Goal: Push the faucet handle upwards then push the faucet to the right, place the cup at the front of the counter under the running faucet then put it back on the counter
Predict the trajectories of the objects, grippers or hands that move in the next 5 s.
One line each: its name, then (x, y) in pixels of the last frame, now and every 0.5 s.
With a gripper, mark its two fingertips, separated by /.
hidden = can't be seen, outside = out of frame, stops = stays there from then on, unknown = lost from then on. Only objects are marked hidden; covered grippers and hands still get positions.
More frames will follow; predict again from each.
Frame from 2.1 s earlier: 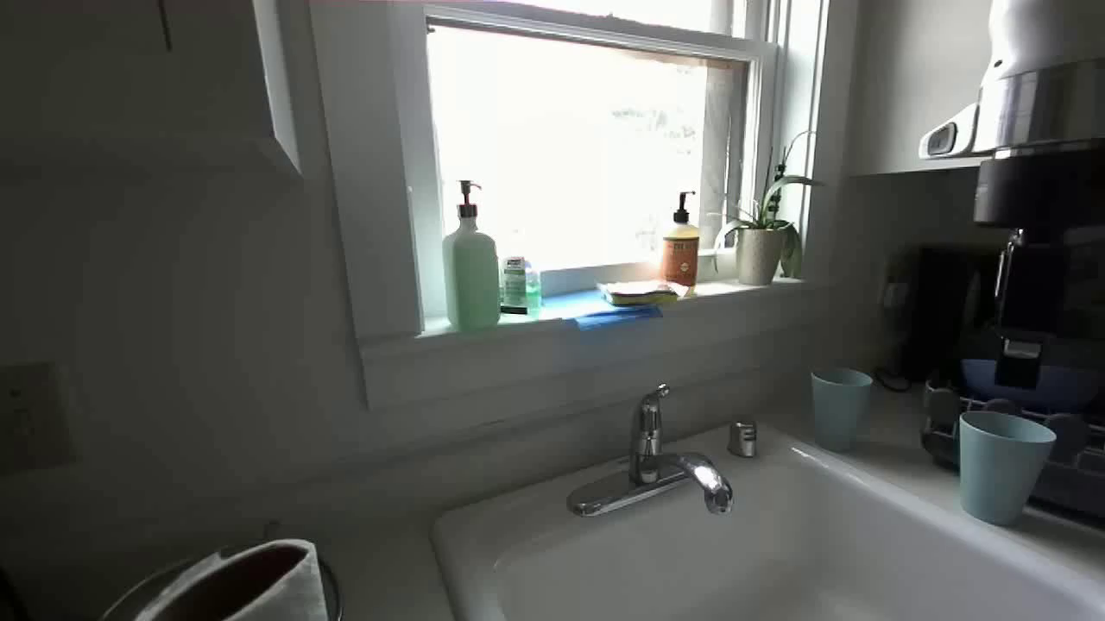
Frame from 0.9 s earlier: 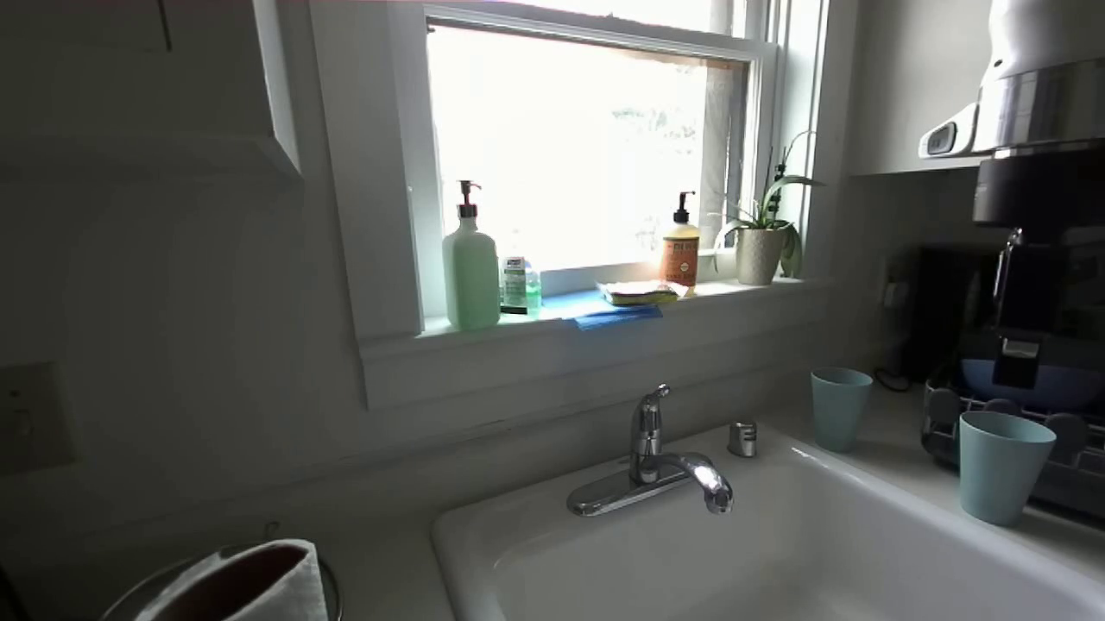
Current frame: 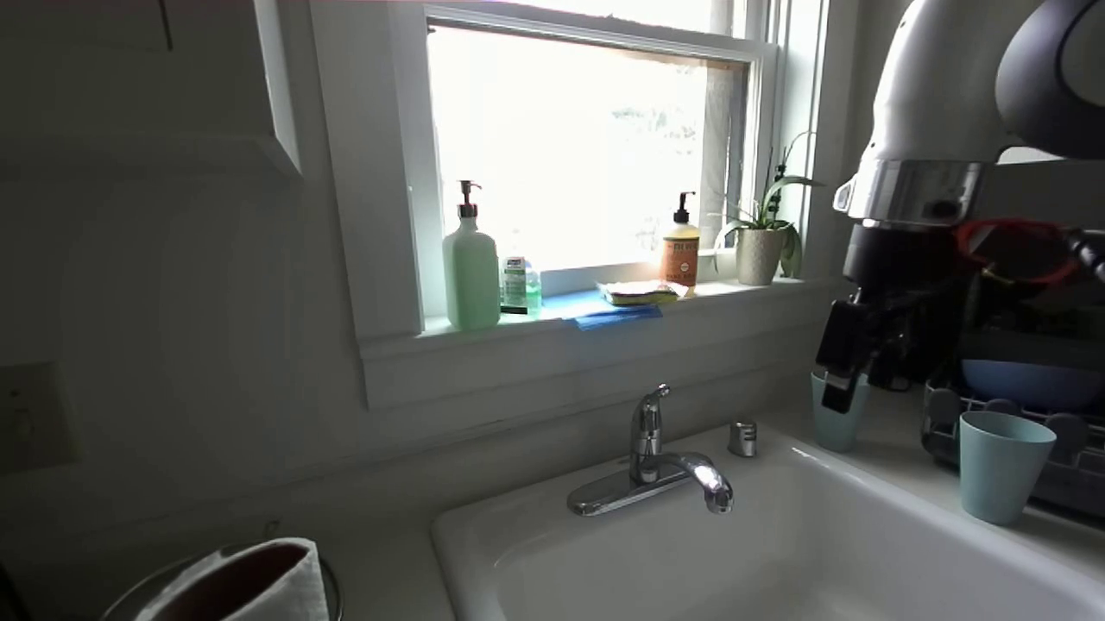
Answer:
gripper: (873, 387)/(830, 408) (777, 392)/(731, 410) (749, 397)/(704, 415) (719, 417)/(680, 430) (675, 416)/(660, 421) (667, 401)/(667, 401) (670, 395)/(669, 395) (659, 397)/(658, 397) (646, 389)/(645, 389) (662, 419)/(650, 422) (707, 423)/(666, 434)

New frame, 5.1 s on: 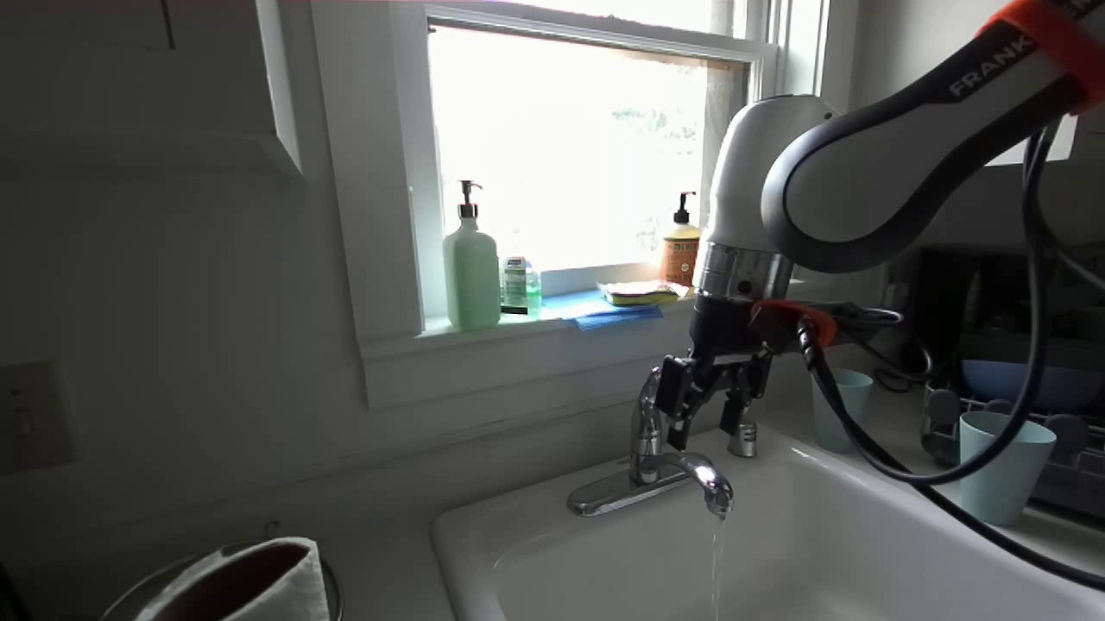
chrome faucet spout: (697, 476) (697, 476) (697, 476) (697, 476) (697, 476) (697, 476) (702, 475) (716, 472) (733, 466) (742, 461) (751, 456)
gripper: (725, 431)/(677, 445) (762, 461)/(707, 478) (761, 467)/(707, 484) (758, 473)/(705, 491) (756, 467)/(703, 482) (753, 489)/(696, 499) (747, 475)/(694, 491) (761, 456)/(716, 480) (780, 446)/(740, 474) (791, 438)/(757, 470) (802, 430)/(773, 462)

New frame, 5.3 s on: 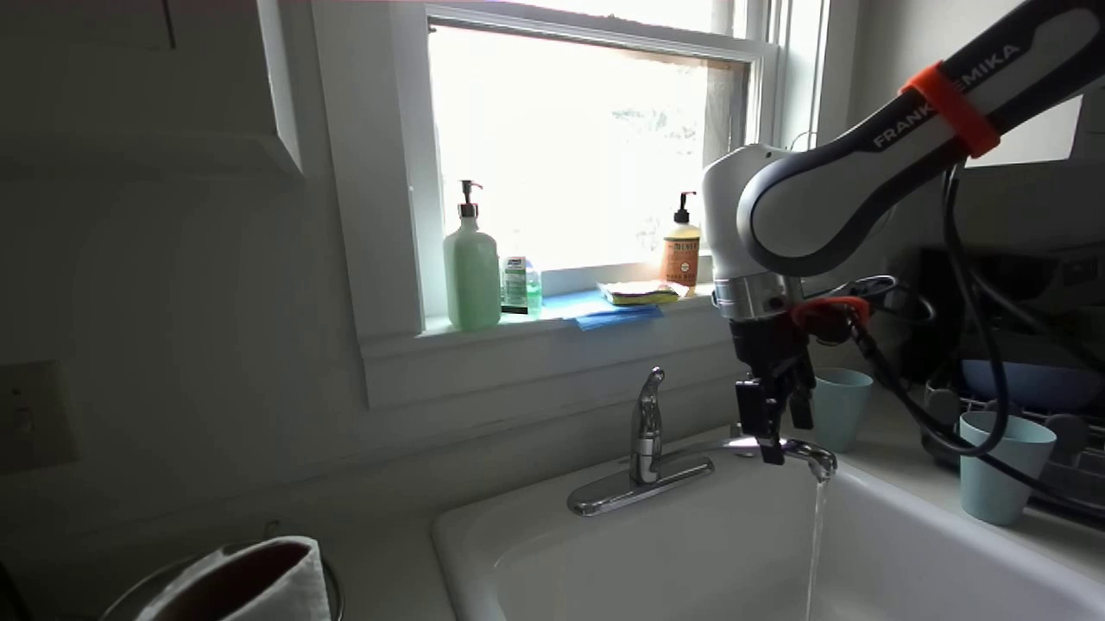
gripper: (804, 428)/(776, 461) (805, 425)/(779, 459) (796, 396)/(762, 418) (813, 330)/(773, 338) (881, 306)/(828, 308) (922, 351)/(852, 350) (935, 368)/(862, 367) (988, 379)/(911, 382) (1004, 403)/(924, 408) (998, 432)/(942, 436) (990, 433)/(948, 436)

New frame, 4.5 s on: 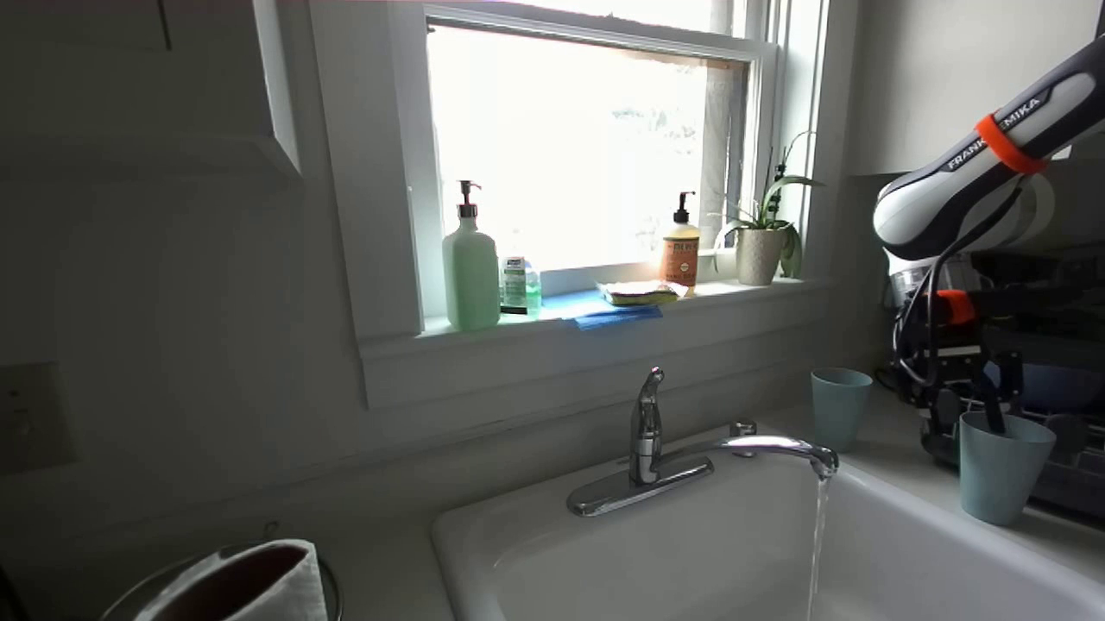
light blue plastic cup: (1001, 466) (1001, 466) (1001, 466) (1001, 466) (1003, 463) (993, 457) (945, 461) (896, 489) (862, 519) (855, 527) (842, 538)
gripper: (999, 430)/(941, 434) (989, 434)/(950, 437) (1012, 420)/(938, 427) (994, 430)/(954, 433) (975, 435)/(971, 435) (960, 429)/(956, 429) (912, 425)/(909, 425) (858, 451)/(854, 450) (825, 483)/(822, 482) (825, 487)/(822, 486) (812, 498)/(809, 497)

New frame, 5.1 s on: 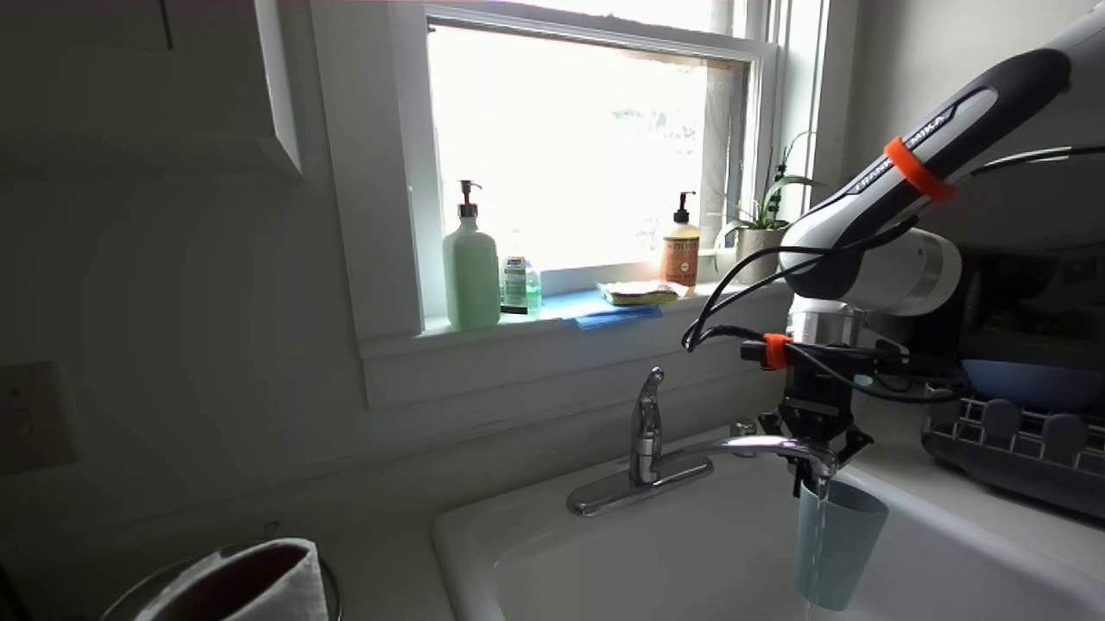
light blue plastic cup: (837, 542) (818, 551) (815, 559) (815, 561) (815, 562) (825, 559) (836, 554) (878, 520) (907, 457) (922, 432) (933, 423)
gripper: (807, 500)/(804, 499) (792, 506)/(789, 505) (789, 514)/(786, 513) (789, 517)/(786, 516) (789, 518)/(786, 517) (790, 518)/(787, 516) (802, 511)/(799, 510) (842, 490)/(839, 490) (872, 428)/(868, 428) (892, 390)/(888, 390) (896, 395)/(893, 396)

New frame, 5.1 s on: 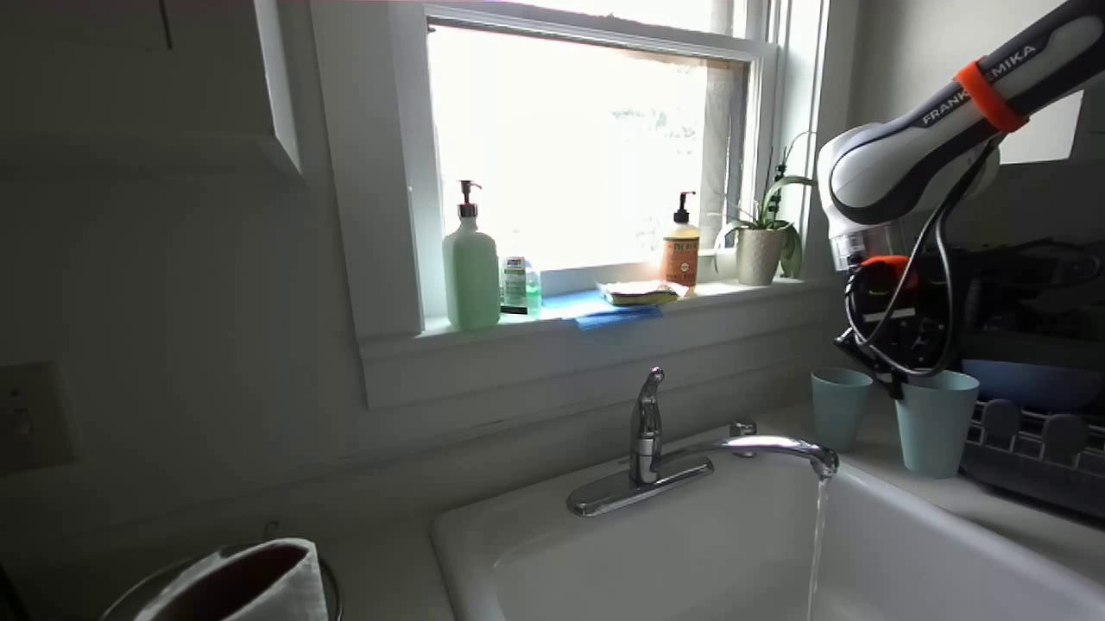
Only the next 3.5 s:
light blue plastic cup: (936, 421) (965, 419) (981, 436) (968, 446) (963, 450) stops
gripper: (904, 397)/(901, 398) (936, 398)/(933, 398) (952, 416)/(949, 417) (939, 426)/(937, 426) (935, 433)/(932, 433) (944, 430)/(920, 434) (967, 397)/(908, 408) (952, 330)/(886, 340)

